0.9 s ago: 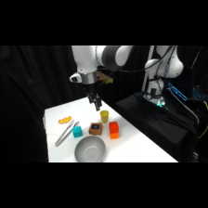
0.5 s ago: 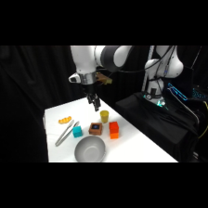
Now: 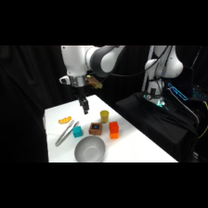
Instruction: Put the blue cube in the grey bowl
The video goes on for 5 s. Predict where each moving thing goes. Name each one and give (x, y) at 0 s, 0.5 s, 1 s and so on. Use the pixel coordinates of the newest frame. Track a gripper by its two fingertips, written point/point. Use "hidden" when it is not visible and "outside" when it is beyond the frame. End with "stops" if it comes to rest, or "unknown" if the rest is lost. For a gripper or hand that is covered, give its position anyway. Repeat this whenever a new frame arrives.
blue cube: (77, 132) (77, 132) (77, 132) (77, 132) (77, 132) (77, 132) (77, 132) (76, 130) (74, 125) (78, 122) (86, 128)
gripper: (82, 105)/(86, 113) (74, 111)/(76, 120) (73, 115)/(74, 124) (76, 120)/(77, 129) (78, 124)/(79, 133) (79, 127)/(80, 136) (78, 129)/(78, 136) (76, 129)/(77, 134) (75, 122)/(75, 127) (79, 119)/(80, 124) (85, 125)/(88, 130)

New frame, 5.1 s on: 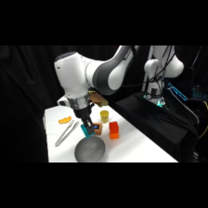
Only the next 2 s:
blue cube: (88, 130) (91, 139) (93, 146) (95, 152) (95, 154)
gripper: (87, 127)/(90, 133) (90, 136)/(94, 142) (92, 144)/(96, 150) (89, 141)/(97, 153) (89, 133)/(97, 144)

